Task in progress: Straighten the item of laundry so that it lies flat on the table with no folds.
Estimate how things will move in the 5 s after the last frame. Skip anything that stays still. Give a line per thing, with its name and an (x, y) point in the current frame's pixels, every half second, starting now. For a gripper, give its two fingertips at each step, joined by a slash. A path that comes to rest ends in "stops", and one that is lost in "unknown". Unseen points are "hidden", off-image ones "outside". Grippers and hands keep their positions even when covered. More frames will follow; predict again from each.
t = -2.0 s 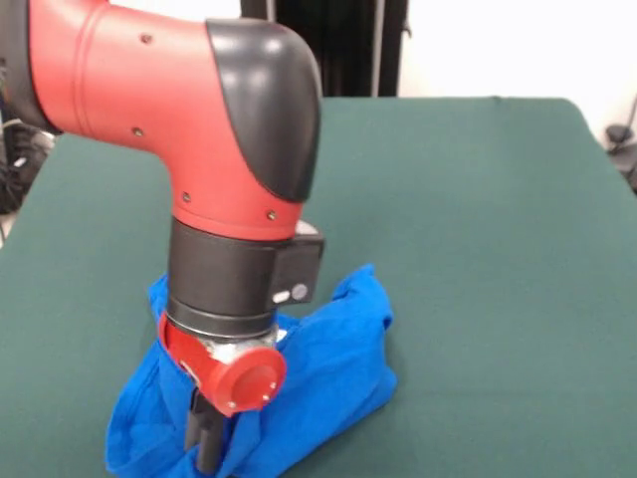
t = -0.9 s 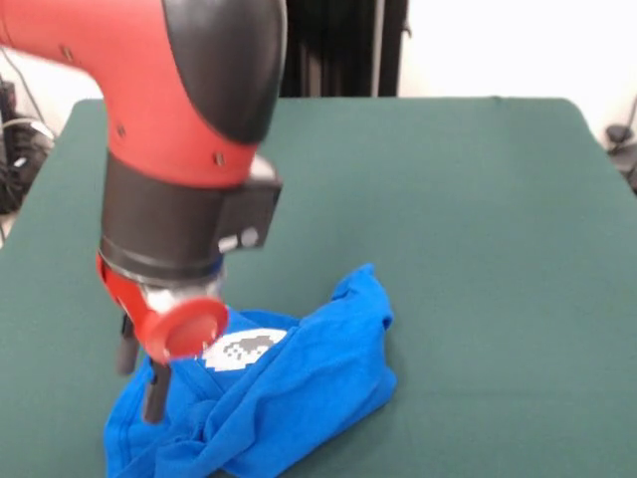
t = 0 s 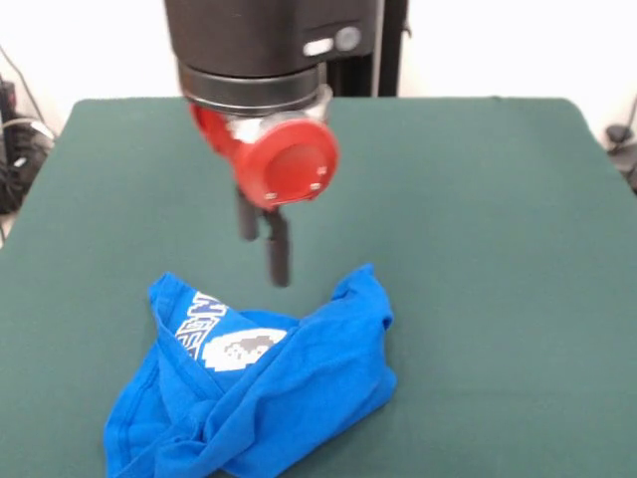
blue printed T-shirt: (255, 386) (255, 386) (255, 386) (255, 386) (257, 384) (254, 380) (242, 377) (243, 368) (257, 332) (265, 231) (200, 141)
gripper: (252, 281)/(233, 246) (366, 260)/(340, 226) (374, 274)/(350, 241) (361, 320)/(339, 287) (380, 340)/(357, 308) (372, 334)/(351, 302) (332, 311)/(332, 311) (324, 303)/(324, 303) (345, 243)/(345, 243) (306, 101)/(306, 101) outside

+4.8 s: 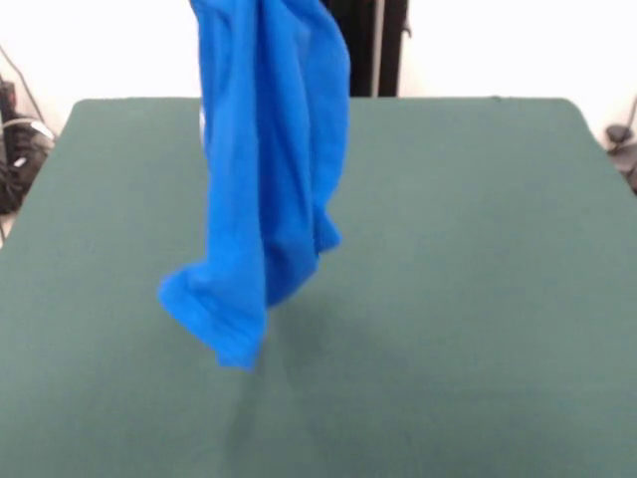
blue printed T-shirt: (261, 163) (110, 108) (76, 54) (36, 94) (66, 100) (66, 135) (97, 173) (118, 195) (132, 191) (181, 182) (241, 241)
gripper: outside outside outside outside outside outside (89, 33)/(89, 33) (101, 58)/(101, 58) (117, 52)/(117, 52) (196, 41)/(196, 41) (255, 30)/(249, 15)

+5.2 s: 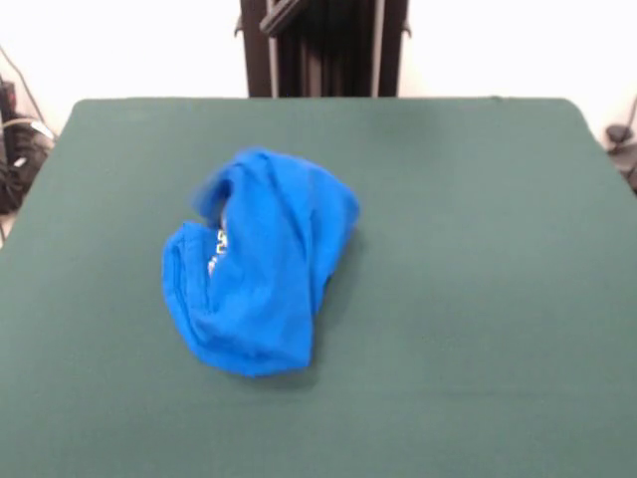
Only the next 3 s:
blue printed T-shirt: (260, 261) (268, 271) stops
gripper: (260, 29)/outside outside outside outside (110, 6)/outside (146, 64)/(153, 34) (180, 120)/(183, 87)

